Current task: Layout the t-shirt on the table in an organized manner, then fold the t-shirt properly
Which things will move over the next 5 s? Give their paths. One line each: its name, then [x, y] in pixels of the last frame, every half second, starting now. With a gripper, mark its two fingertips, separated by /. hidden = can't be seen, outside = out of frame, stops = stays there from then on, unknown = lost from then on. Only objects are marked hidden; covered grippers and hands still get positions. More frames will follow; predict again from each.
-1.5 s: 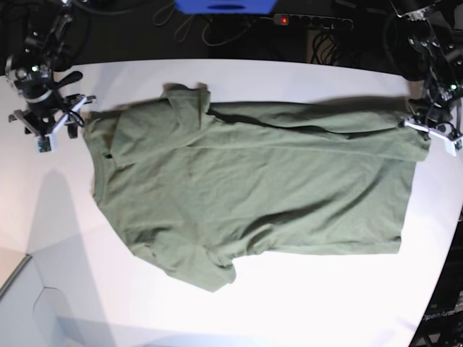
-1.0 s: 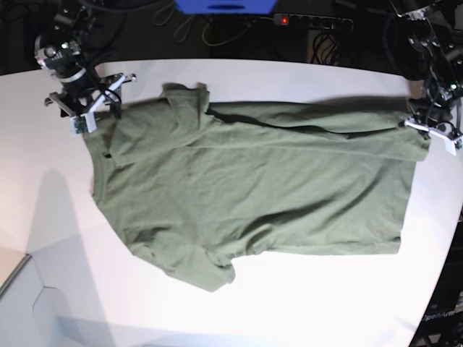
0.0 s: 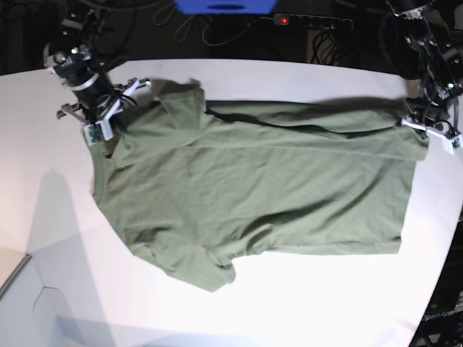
green t-shirt: [245, 181] [245, 181] [245, 181] [245, 181] [245, 181] [242, 177] [237, 169] [230, 160] stops
robot's left gripper: [418, 132]/[416, 132] [418, 133]/[417, 133] [418, 131]/[417, 132] [418, 132]/[417, 132] [418, 133]/[417, 133] [418, 134]/[416, 134] [415, 120]/[414, 121] [421, 109]/[407, 115] [441, 146]/[425, 154] [433, 207]/[414, 223] [409, 225]/[389, 237]
robot's right gripper: [123, 131]/[123, 132] [131, 165]/[130, 165] [135, 195]/[134, 195] [119, 173]/[98, 181] [114, 134]/[94, 140] [96, 118]/[93, 119] [93, 105]/[90, 106] [86, 96]/[67, 99] [78, 134]/[59, 136] [95, 218]/[72, 221] [117, 215]/[95, 216]

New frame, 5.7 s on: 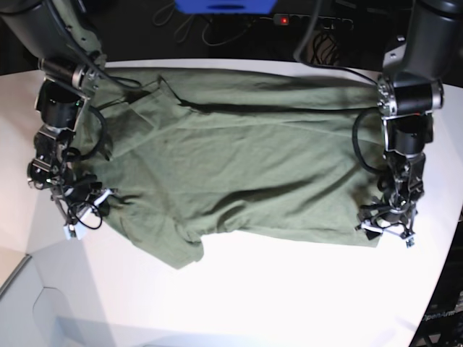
green t-shirt: [229, 158] [229, 158] [230, 161] [230, 159] [227, 146] [222, 131] [220, 125] [219, 124] stops
robot's left gripper: [387, 227]/[367, 237] [372, 230]/[367, 231] [365, 234]/[364, 234] [395, 238]/[394, 238] [411, 200]/[410, 200] [406, 165]/[405, 165] [407, 143]/[406, 144] [401, 139]/[400, 139] stops
robot's right gripper: [108, 210]/[107, 210] [108, 209]/[107, 209] [105, 212]/[104, 212] [88, 231]/[87, 231] [84, 207]/[83, 207] [72, 175]/[71, 175] [74, 162]/[73, 163] [78, 149]/[77, 149] [82, 139]/[78, 139] [58, 141]/[38, 142] [110, 188]/[89, 194]

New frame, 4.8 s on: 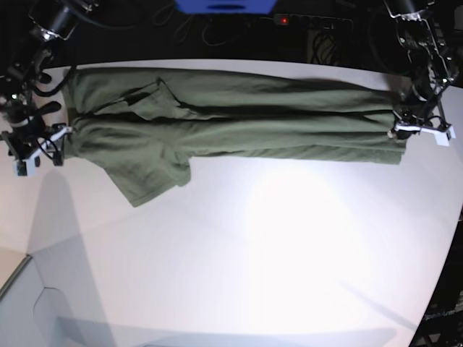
green t-shirt: [218, 121] [218, 121] [218, 121] [221, 119] [224, 117] [227, 116] [228, 117] [229, 119] [230, 120] [230, 121] [228, 125]
robot's left gripper: [401, 138]/[400, 139] [401, 138]/[401, 139] [400, 139]/[399, 139] [399, 139]/[399, 140] [398, 141]/[398, 142] [403, 139]/[394, 148] [414, 139]/[400, 153] [415, 129]/[398, 142] [409, 130]/[388, 138] [413, 129]/[393, 138] [403, 140]/[384, 145]
robot's right gripper: [62, 166]/[42, 166] [138, 196]/[119, 203] [131, 195]/[130, 195] [90, 179]/[89, 179] [81, 122]/[80, 123] [102, 103]/[101, 103] [106, 108]/[105, 108] [106, 108]/[105, 108] [106, 109]/[106, 109] [106, 110]/[105, 110] [104, 112]/[104, 112]

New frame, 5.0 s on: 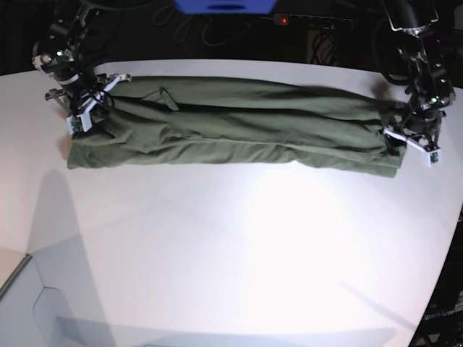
green t-shirt: [228, 125] [229, 127] [211, 134] [195, 133] [189, 133] stops
robot's left gripper: [403, 140]/[384, 145] [393, 143]/[391, 144] [310, 176]/[306, 176] [222, 152]/[219, 151] [200, 152]/[197, 150] [184, 151]/[174, 145] [230, 153]/[220, 147] [200, 120]/[192, 111] [291, 125]/[280, 120] [305, 122]/[295, 118] [306, 122]/[296, 118]
robot's right gripper: [104, 112]/[104, 112] [104, 117]/[103, 117] [111, 120]/[110, 120] [112, 121]/[111, 121] [112, 121]/[111, 121] [117, 122]/[117, 122] [114, 122]/[113, 122] stops

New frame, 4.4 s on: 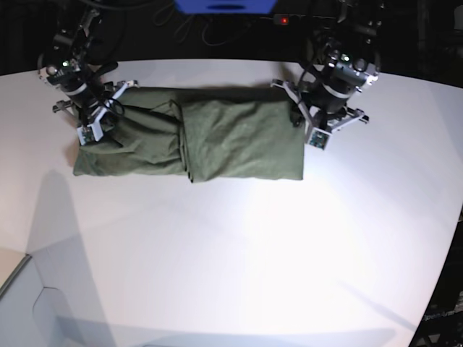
green t-shirt: [190, 134] [191, 134] [191, 135] [191, 137] [191, 139] [190, 141] [191, 142] [192, 142] [193, 143] [220, 146] [237, 146]
robot's left gripper: [305, 130]/[295, 126] [306, 122]/[296, 118] [307, 138]/[297, 133] [308, 137]/[298, 133] [307, 142]/[297, 138] [307, 142]/[297, 138] [309, 158]/[298, 154] [351, 155]/[341, 153] [313, 158]/[303, 154] [312, 157]/[302, 154] [313, 148]/[303, 145]
robot's right gripper: [114, 122]/[113, 122] [114, 124]/[113, 124] [119, 132]/[95, 138] [119, 144]/[91, 149] [108, 145]/[82, 148] [113, 146]/[86, 149] [120, 153]/[117, 154] [102, 151]/[99, 152] [114, 161]/[111, 162] [186, 165]/[182, 167] [244, 159]/[241, 162]

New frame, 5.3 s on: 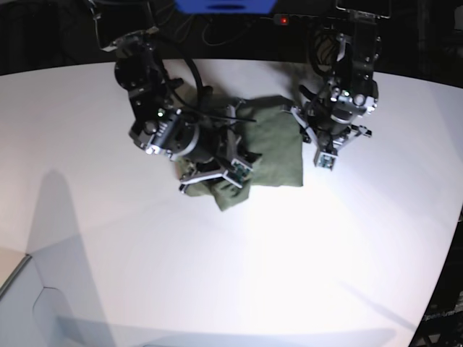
green t-shirt: [239, 146] [239, 147] [240, 147] [241, 146] [242, 146] [242, 146] [242, 145] [247, 148] [254, 151] [261, 155] [263, 155]
robot's left gripper: [314, 144]/[304, 141] [356, 143]/[346, 142] [365, 144]/[355, 143] [364, 144]/[354, 143] [365, 144]/[356, 143] [365, 135]/[355, 134] [368, 138]/[358, 137] [371, 138]/[361, 137] [370, 122]/[360, 121] [368, 151]/[353, 150] [351, 180]/[311, 174]
robot's right gripper: [245, 161]/[241, 167] [241, 178]/[220, 202] [185, 169]/[184, 170] [262, 120]/[262, 121] [204, 179]/[203, 179] [274, 171]/[273, 172] [235, 202]/[234, 203] [264, 160]/[264, 160] [292, 185]/[292, 186] [253, 195]/[249, 200] [171, 182]/[151, 196]

